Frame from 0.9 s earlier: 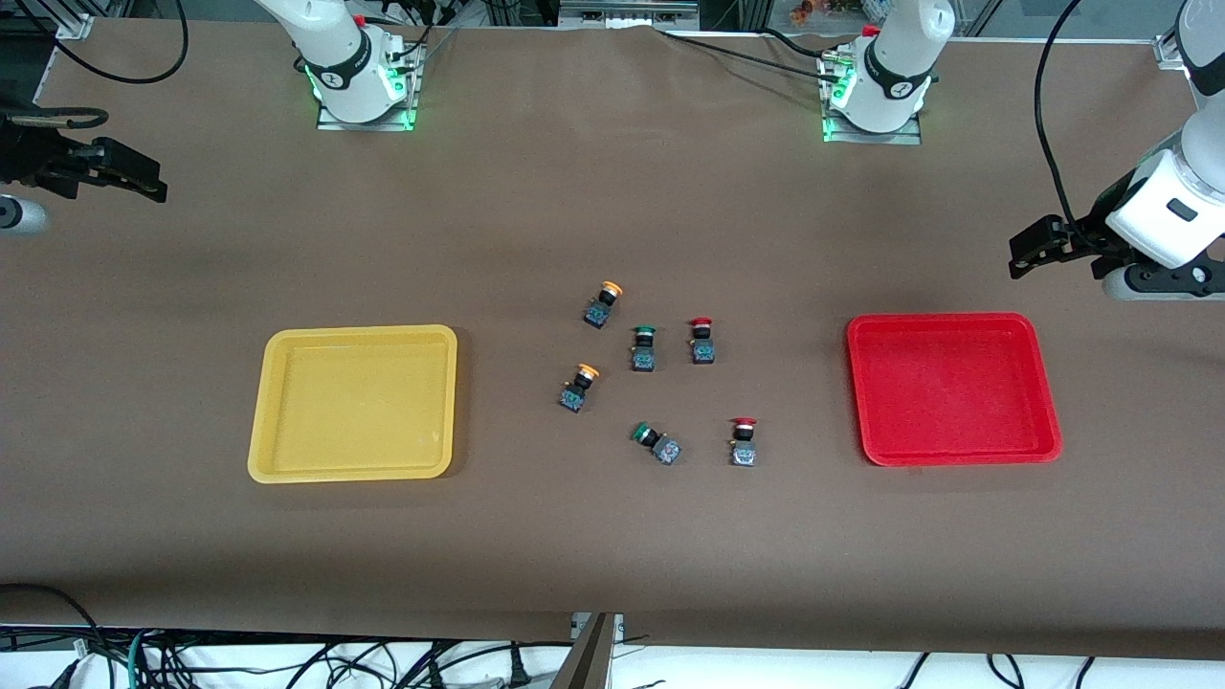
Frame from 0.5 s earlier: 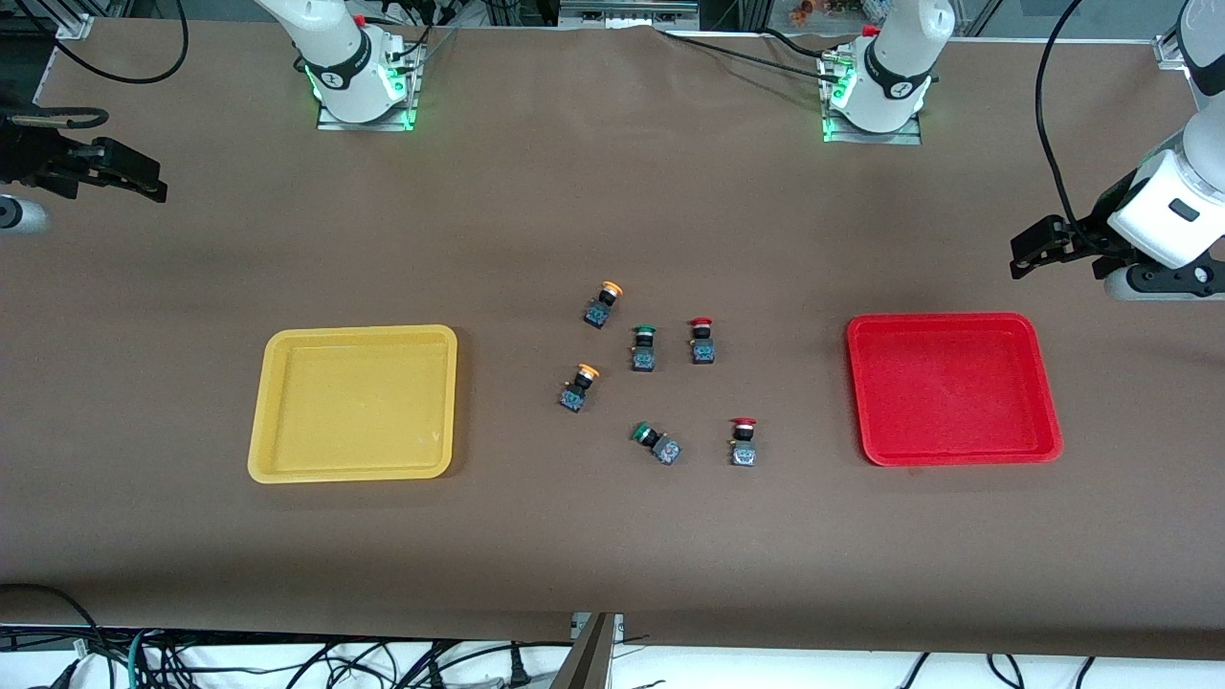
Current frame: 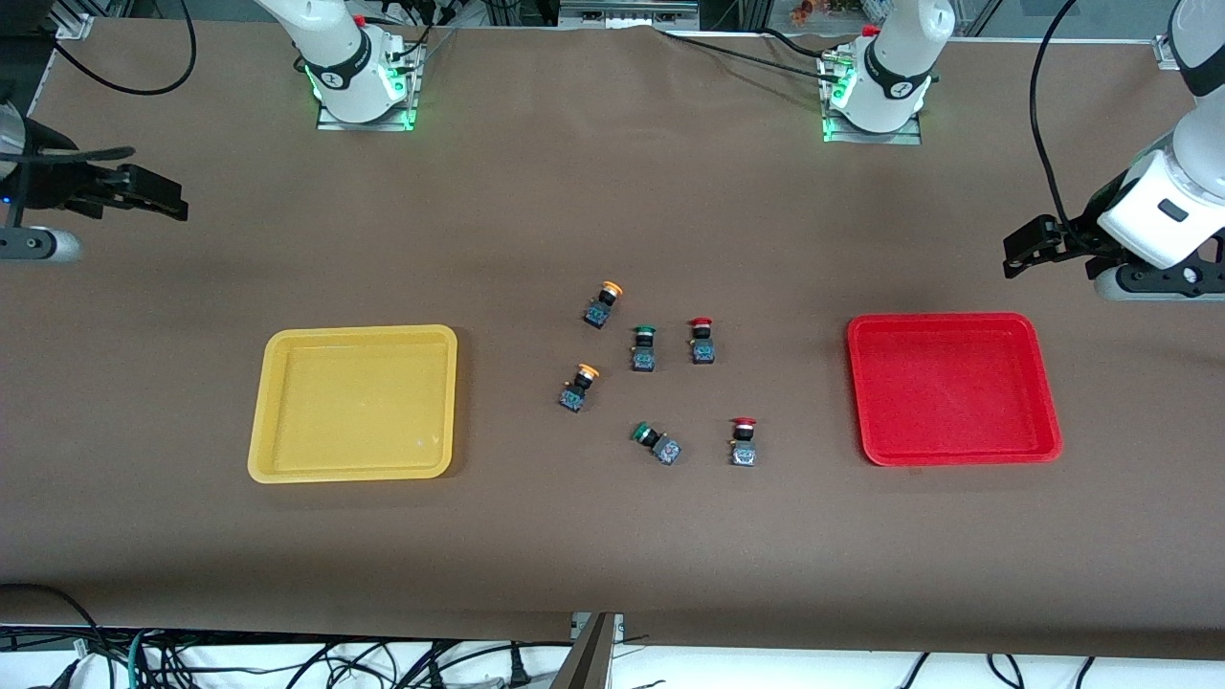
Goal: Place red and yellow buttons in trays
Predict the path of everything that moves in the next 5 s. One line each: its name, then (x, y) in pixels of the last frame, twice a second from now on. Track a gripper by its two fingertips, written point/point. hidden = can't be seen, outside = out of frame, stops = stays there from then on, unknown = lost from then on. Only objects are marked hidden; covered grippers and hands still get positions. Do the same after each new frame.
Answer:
yellow-capped push button: (603, 302) (603, 302) (603, 302) (603, 302) hidden hidden hidden hidden (325, 383) stops
red-capped push button: (743, 442) (743, 442) (743, 442) (743, 442) hidden hidden hidden hidden hidden (913, 383) (913, 383)
robot's left gripper: (1008, 270)/(1084, 270) (904, 276)/(971, 286) (790, 434)/(847, 440) (743, 457)/(797, 462) (717, 452)/(760, 459) (741, 448)/(763, 452) (892, 405)/(917, 413) (902, 385)/(926, 395) (842, 379)/(894, 395) (695, 358)/(745, 361) (686, 353)/(725, 357)
robot's right gripper: (102, 209)/(182, 212) (204, 293)/(271, 294) (382, 348)/(434, 367) (529, 328)/(572, 354) (570, 307)/(612, 329) (579, 307)/(598, 316) (409, 358)/(431, 364) (291, 373)/(311, 377) (338, 380)/(384, 393) (491, 370)/(532, 398) (543, 372)/(580, 401)

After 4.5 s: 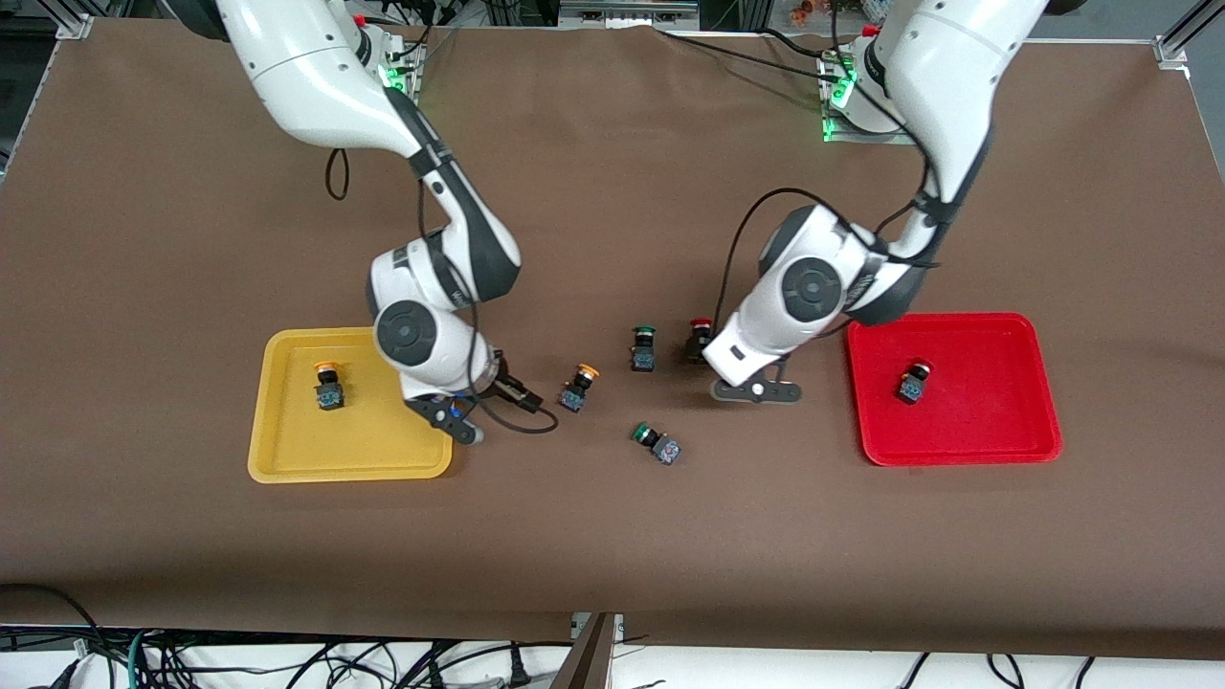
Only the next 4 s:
yellow-capped push button: (578, 387) (568, 386) (559, 385) (481, 386) (424, 384) (387, 383) stops
red-capped push button: (702, 341) hidden hidden hidden hidden hidden hidden (967, 390) (967, 390)
robot's left gripper: (700, 357)/(751, 361) (687, 355)/(728, 359) (696, 352)/(717, 354) (833, 363)/(858, 364) (970, 386)/(994, 395) (957, 391)/(989, 408) (1016, 354)/(1084, 382) (1052, 283)/(1135, 284) (1027, 265)/(1099, 261)
robot's right gripper: (484, 370)/(526, 397) (541, 372)/(578, 401) (553, 381)/(578, 398) (463, 394)/(484, 402) (367, 388)/(389, 390) (314, 387)/(364, 393) (161, 296)/(229, 303) (77, 198)/(157, 204) (70, 164)/(153, 171)

